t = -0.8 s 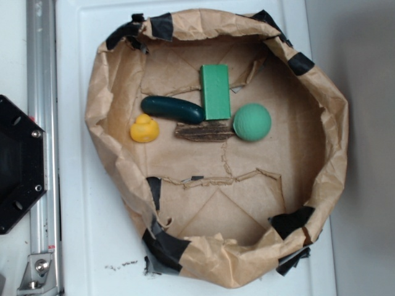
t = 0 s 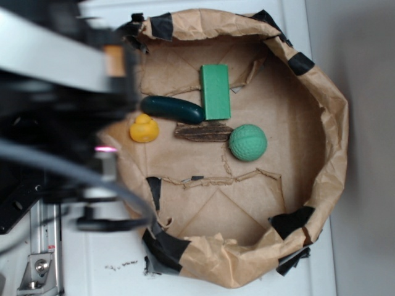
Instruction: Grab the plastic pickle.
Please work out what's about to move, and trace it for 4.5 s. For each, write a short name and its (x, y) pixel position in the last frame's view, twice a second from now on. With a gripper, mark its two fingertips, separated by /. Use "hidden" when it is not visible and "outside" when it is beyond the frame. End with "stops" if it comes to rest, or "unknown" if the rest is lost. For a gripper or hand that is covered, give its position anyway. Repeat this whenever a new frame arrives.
yellow rubber duck: (144, 129) hidden (136, 121) (145, 132) hidden hidden hidden (149, 136) (141, 133) (138, 131)
black robot gripper: (86, 179)/(86, 123) (137, 149)/(140, 108) (157, 130)/(164, 96) (163, 121)/(172, 88) (162, 127)/(170, 92) (160, 135)/(166, 98) (157, 143)/(162, 105) (160, 138)/(166, 101) (164, 129)/(170, 95) (168, 119)/(174, 89)

